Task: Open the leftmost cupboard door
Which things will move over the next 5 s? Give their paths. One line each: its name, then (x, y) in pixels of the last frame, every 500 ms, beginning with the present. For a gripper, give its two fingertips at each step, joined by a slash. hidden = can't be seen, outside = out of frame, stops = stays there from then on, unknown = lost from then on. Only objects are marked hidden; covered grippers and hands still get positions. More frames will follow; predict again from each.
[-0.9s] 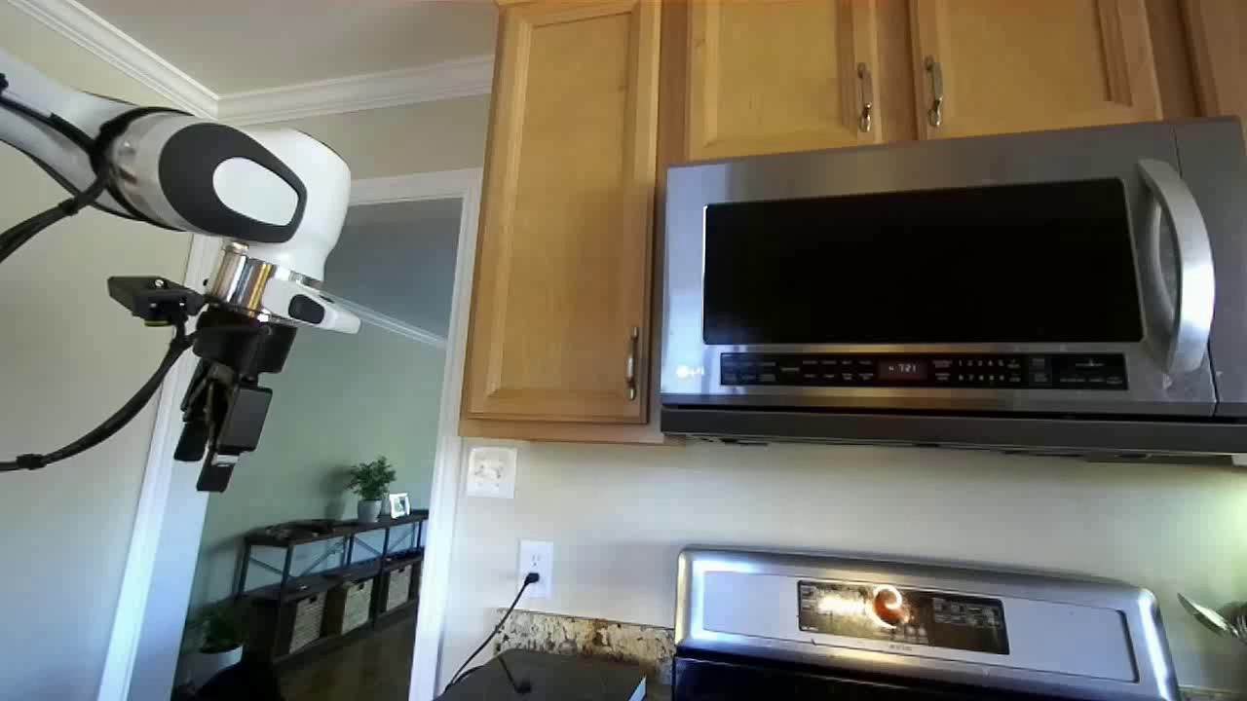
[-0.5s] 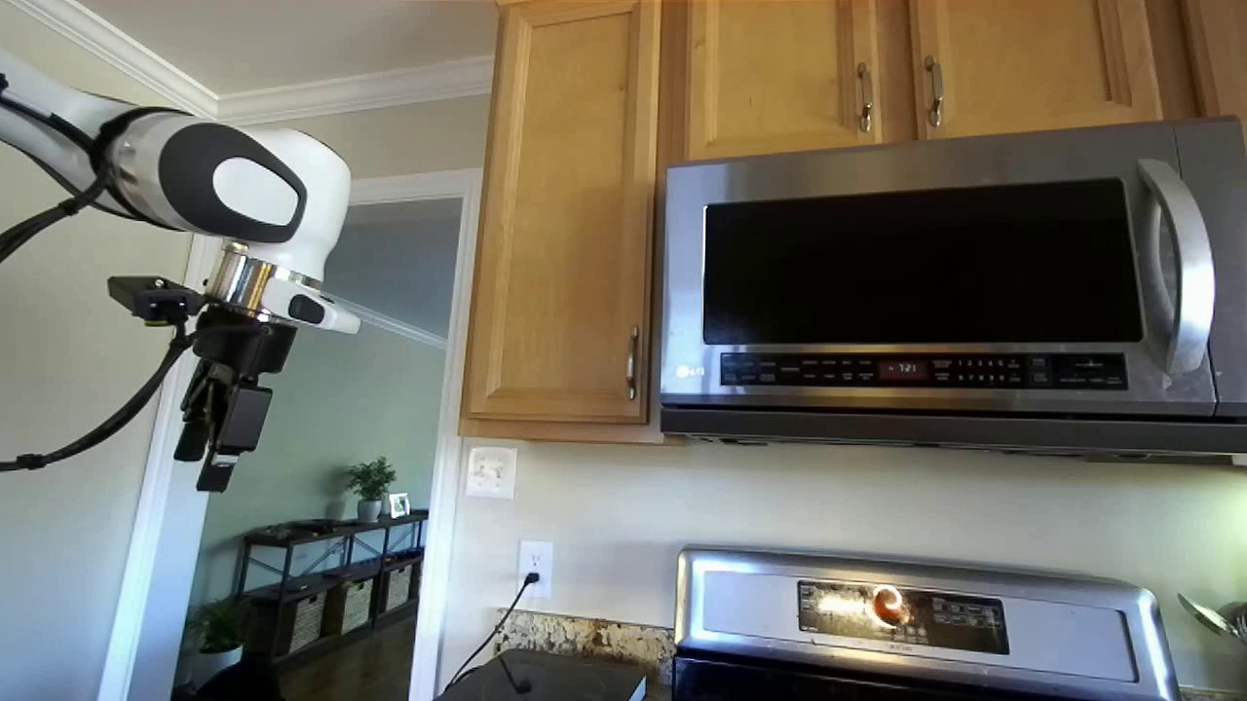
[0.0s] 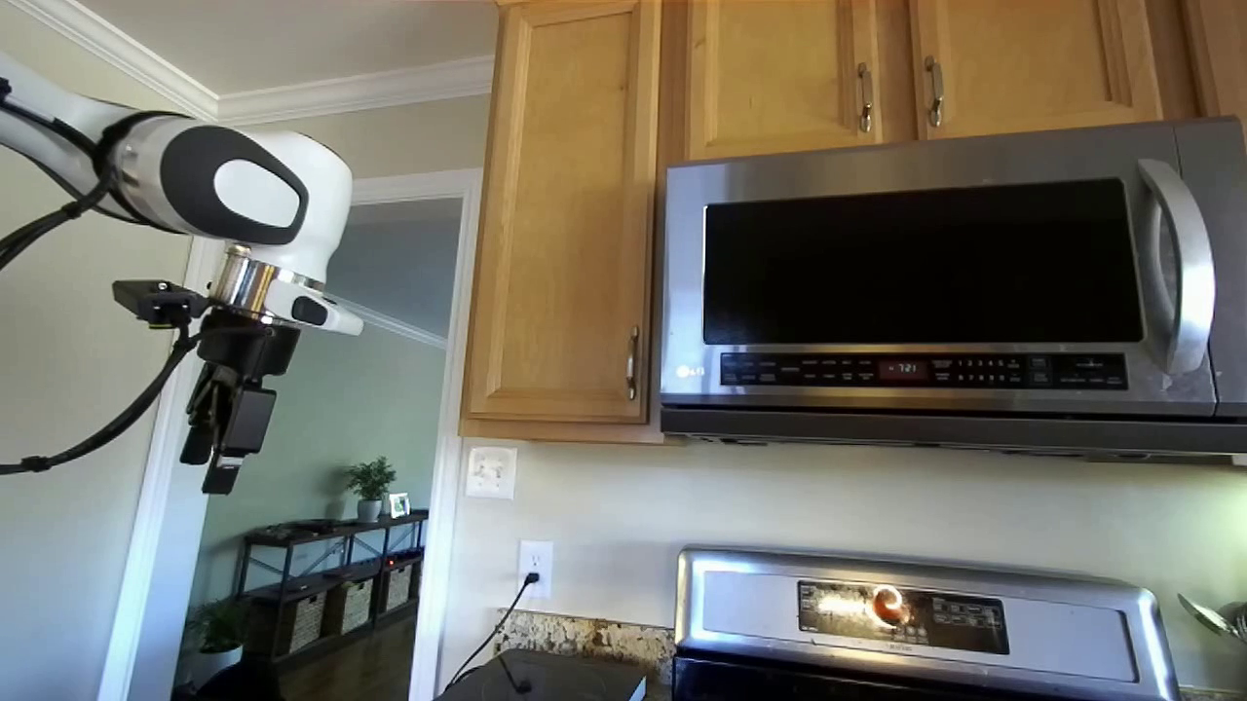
gripper: (219, 492)/(196, 465) (348, 484)/(318, 466) (467, 448)/(419, 443) (499, 430)/(452, 427) (500, 430)/(453, 427) (554, 404)/(501, 404) (595, 386)/(541, 392) (630, 372)/(579, 380) (650, 367)/(599, 378) (650, 374)/(606, 383) (643, 371)/(624, 376)

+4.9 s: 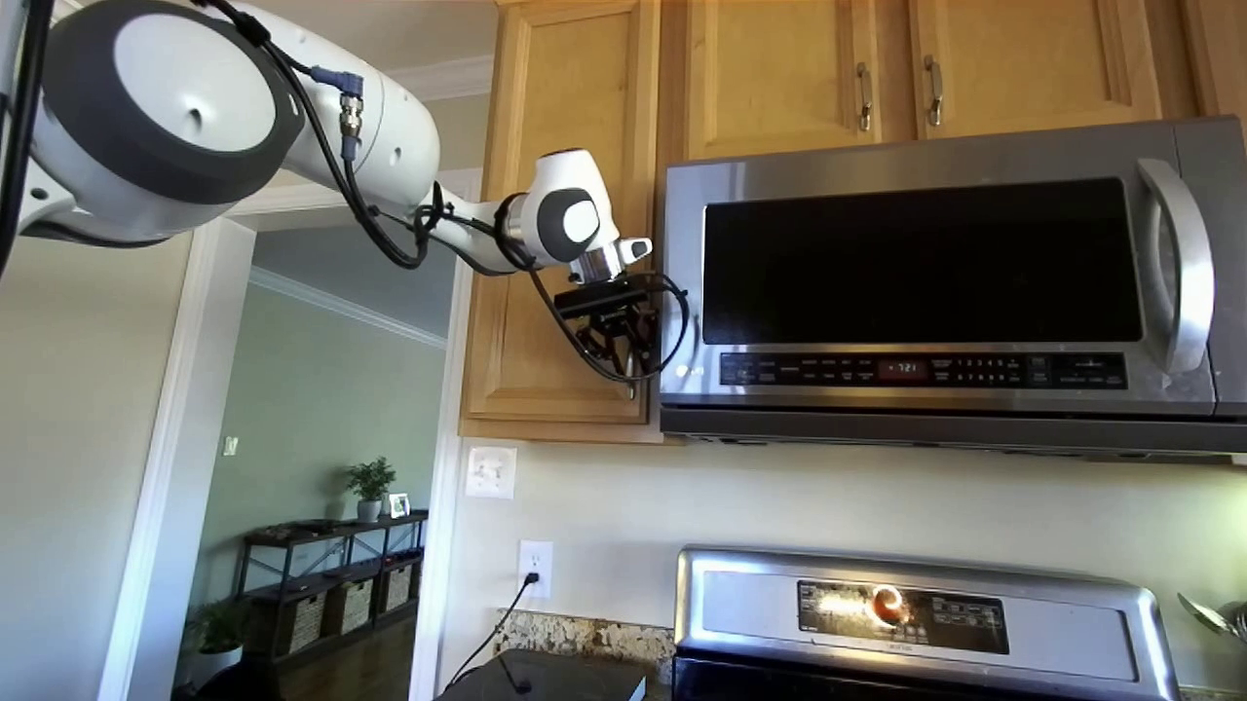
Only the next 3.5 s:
tall wooden cupboard door: (567, 212) (566, 211) (550, 208) (512, 202) (474, 196) (430, 194) (403, 196) (409, 195)
gripper: (645, 371)/(622, 377) (638, 373)/(627, 375) (626, 370)/(615, 373) (572, 362)/(560, 365) (452, 349)/(419, 355) (363, 349)/(280, 355) (433, 377)/(349, 382) (494, 450)/(420, 451)

